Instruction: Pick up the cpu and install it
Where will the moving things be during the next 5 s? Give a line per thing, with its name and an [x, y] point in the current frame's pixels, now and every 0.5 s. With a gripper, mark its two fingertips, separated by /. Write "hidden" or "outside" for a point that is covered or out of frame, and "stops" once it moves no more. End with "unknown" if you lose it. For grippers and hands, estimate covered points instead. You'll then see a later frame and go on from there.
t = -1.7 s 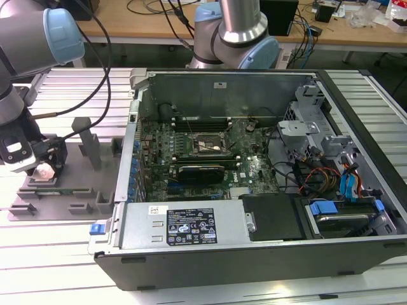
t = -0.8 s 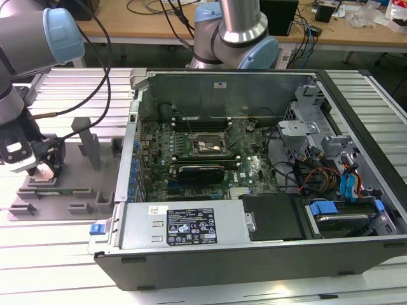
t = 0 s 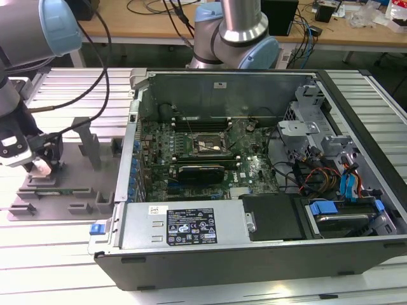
square silver CPU: [41, 169] [37, 164] [33, 159] [29, 153] [25, 147] [19, 140] [13, 134] [9, 126] [5, 118] [4, 112] [2, 105]
gripper: [58, 171]/[37, 171] [55, 166]/[34, 167] [51, 161]/[29, 161] [48, 156]/[26, 157] [44, 150]/[21, 150] [40, 144]/[16, 144] [36, 138]/[11, 138] [32, 131]/[6, 132] [27, 123]/[0, 123] [22, 114]/outside [16, 104]/outside

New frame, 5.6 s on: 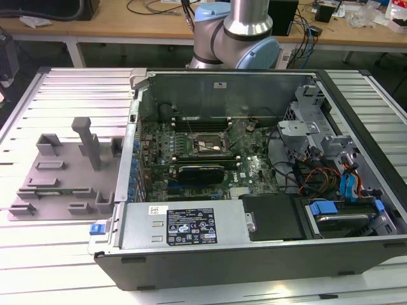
square silver CPU: [0, 97] [0, 96] [6, 96] [14, 97] [23, 97] [34, 97] [45, 97] [56, 97] [66, 97] [78, 97] [94, 97]
gripper: [15, 104]/outside [21, 104]/outside [30, 103]/[1, 104] [40, 103]/[12, 103] [48, 103]/[19, 103] [58, 103]/[30, 103] [70, 103]/[43, 103] [79, 103]/[51, 103] [89, 102]/[61, 103] [98, 102]/[71, 102] [114, 102]/[87, 102]

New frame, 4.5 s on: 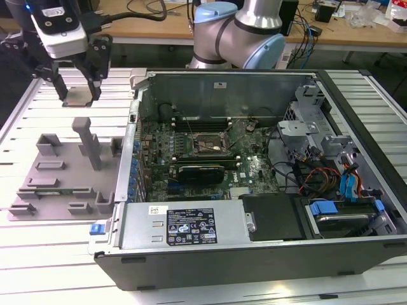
square silver CPU: [78, 97] [94, 97] [108, 97] [120, 97] [134, 96] [148, 96] [163, 96] [175, 96] [187, 96] [199, 97] [202, 100]
gripper: [98, 102]/[71, 102] [114, 102]/[87, 102] [126, 102]/[99, 102] [138, 102]/[112, 102] [150, 101]/[123, 102] [164, 101]/[138, 101] [176, 101]/[150, 101] [192, 101]/[167, 101] [210, 100]/[184, 101] [213, 100]/[188, 101] [214, 104]/[189, 105]

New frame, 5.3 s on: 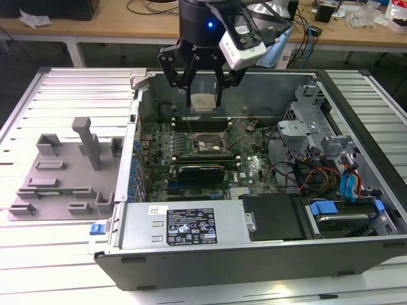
square silver CPU: [203, 102] [206, 105] [208, 107] [209, 109] [210, 111] [212, 114] [214, 116] [217, 119] [218, 119] [217, 119] [216, 114]
gripper: [215, 106]/[190, 107] [218, 109]/[193, 110] [220, 112]/[196, 113] [220, 113]/[197, 113] [221, 114]/[197, 115] [222, 116]/[199, 117] [226, 119]/[203, 119] [228, 121]/[206, 122] [228, 123]/[206, 124] [227, 121]/[205, 121] [226, 117]/[205, 118]

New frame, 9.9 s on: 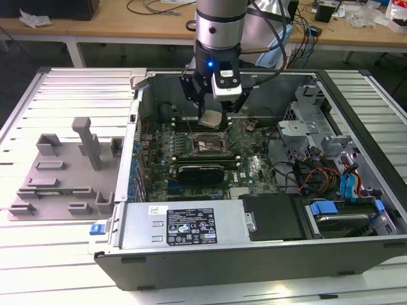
gripper: [222, 123]/[203, 118] [222, 124]/[203, 118] [222, 125]/[204, 117] [221, 125]/[204, 117] [221, 125]/[204, 117] [221, 126]/[205, 117] [220, 127]/[206, 116] [219, 128]/[207, 116] [219, 128]/[208, 116] [218, 129]/[209, 116] [216, 130]/[210, 116]

